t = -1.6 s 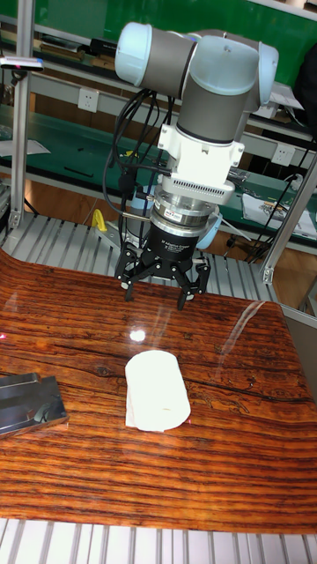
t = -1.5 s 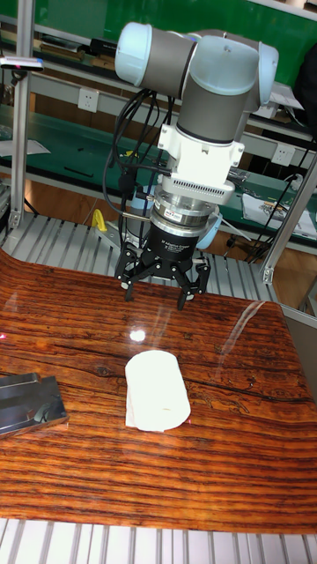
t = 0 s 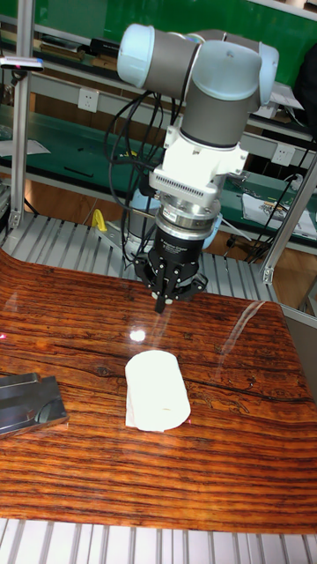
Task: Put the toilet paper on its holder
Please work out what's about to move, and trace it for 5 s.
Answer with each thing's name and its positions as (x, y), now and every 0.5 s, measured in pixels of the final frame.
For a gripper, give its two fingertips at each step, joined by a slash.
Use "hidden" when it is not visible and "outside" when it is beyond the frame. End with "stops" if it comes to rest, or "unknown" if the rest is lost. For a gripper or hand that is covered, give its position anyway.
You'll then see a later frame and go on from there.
black two-finger gripper: (157, 311)/(161, 313) (161, 315)/(165, 316) (164, 317)/(168, 318) (165, 317)/(170, 317) (162, 316)/(172, 317) (152, 316)/(179, 317) (144, 313)/(192, 312) (146, 320)/(196, 317) (146, 328)/(195, 324) (142, 330)/(192, 325) (140, 329)/(189, 324)

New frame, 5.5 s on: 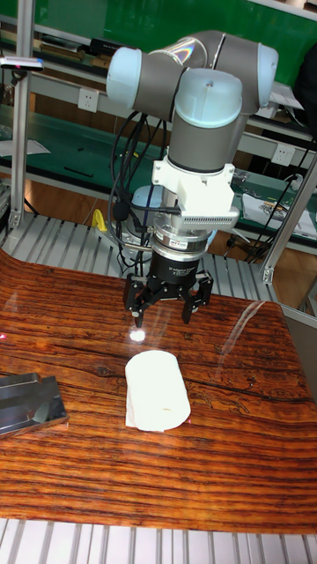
black two-finger gripper: (138, 327)/(186, 323) (137, 327)/(183, 323) (136, 326)/(181, 323) (134, 328)/(179, 327) (132, 332)/(179, 332) (131, 333)/(182, 335) (134, 341)/(186, 341) (136, 353)/(187, 351) (137, 366)/(187, 362) (137, 376)/(186, 370) (138, 385)/(186, 377)

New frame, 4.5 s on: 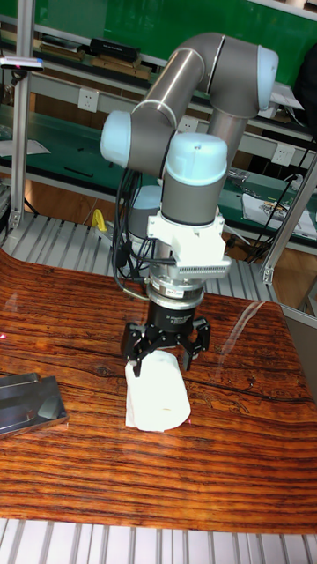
white toilet paper roll: (157, 391) (157, 391) (157, 391) (157, 391) (157, 391) (157, 391) (157, 391) (157, 391) (156, 391) (155, 393) (149, 390)
black two-finger gripper: (137, 376)/(186, 370) (138, 385)/(186, 377) (139, 393)/(187, 383) (132, 391)/(181, 382) (132, 388)/(181, 380) (133, 384)/(183, 379) (135, 381)/(185, 377) (135, 385)/(185, 380) (137, 387)/(180, 382) (142, 388)/(171, 385) (137, 383)/(164, 382)

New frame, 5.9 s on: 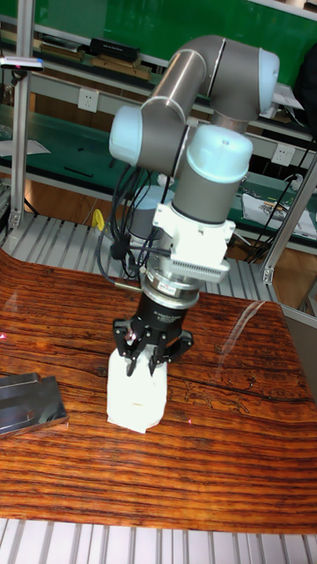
white toilet paper roll: (137, 387) (129, 376) (120, 365) (116, 357) (119, 348) (120, 345) (120, 346) (118, 349) (116, 353) (119, 358) (121, 362)
black two-finger gripper: (129, 375)/(152, 375) (120, 365)/(143, 365) (111, 354)/(134, 354) (106, 345)/(128, 346) (108, 334)/(129, 339) (109, 329)/(129, 337) (109, 328)/(128, 337) (106, 329)/(124, 340) (105, 332)/(123, 344) (108, 335)/(124, 348) (110, 338)/(126, 351)

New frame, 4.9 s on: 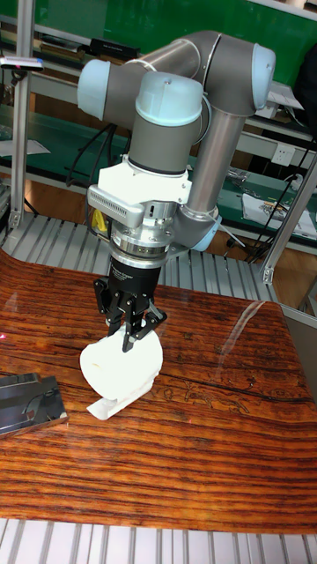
white toilet paper roll: (121, 362) (124, 364) (131, 364) (145, 364) (155, 363) (148, 361) (141, 359) (136, 358) (133, 360) (132, 363) (132, 367)
black two-finger gripper: (110, 338)/(126, 351) (113, 339)/(128, 352) (119, 342)/(136, 353) (133, 348)/(153, 354) (144, 353)/(165, 353) (142, 354)/(160, 349) (139, 354)/(154, 345) (137, 355)/(149, 342) (137, 357)/(146, 343) (138, 360)/(145, 345) (137, 363)/(143, 348)

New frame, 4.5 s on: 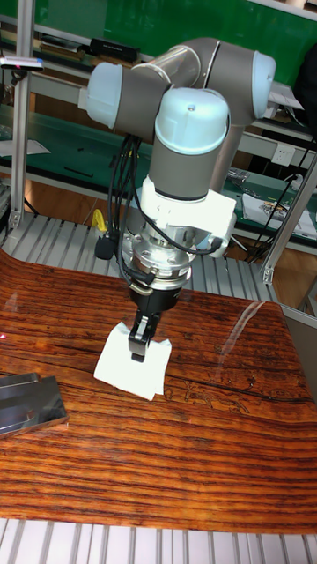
white toilet paper roll: (132, 363) (132, 367) (131, 370) (128, 371) (126, 373) (120, 371) (112, 368) (109, 369) (105, 372) (101, 375) (95, 379)
black two-finger gripper: (138, 360)/(145, 345) (137, 363)/(143, 348) (137, 365)/(142, 350) (134, 366)/(139, 351) (131, 367)/(136, 352) (126, 366)/(131, 351) (118, 363)/(125, 348) (114, 364)/(121, 349) (111, 367)/(118, 352) (107, 370)/(113, 355) (101, 375)/(107, 359)

